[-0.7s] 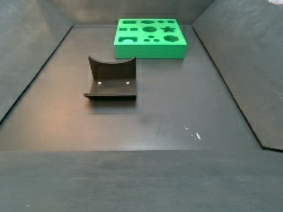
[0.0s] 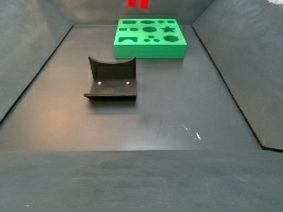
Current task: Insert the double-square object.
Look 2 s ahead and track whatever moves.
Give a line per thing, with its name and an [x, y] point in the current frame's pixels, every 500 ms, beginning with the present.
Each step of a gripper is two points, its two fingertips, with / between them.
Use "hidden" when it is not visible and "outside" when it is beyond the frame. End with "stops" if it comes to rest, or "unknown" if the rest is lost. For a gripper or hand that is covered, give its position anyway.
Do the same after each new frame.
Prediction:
red double-square peg: [138, 2] [133, 5] [132, 12] [130, 15] [129, 19]
robot gripper: outside outside [121, 8]/[143, 9] [119, 12]/[141, 13] [117, 16]/[140, 17]

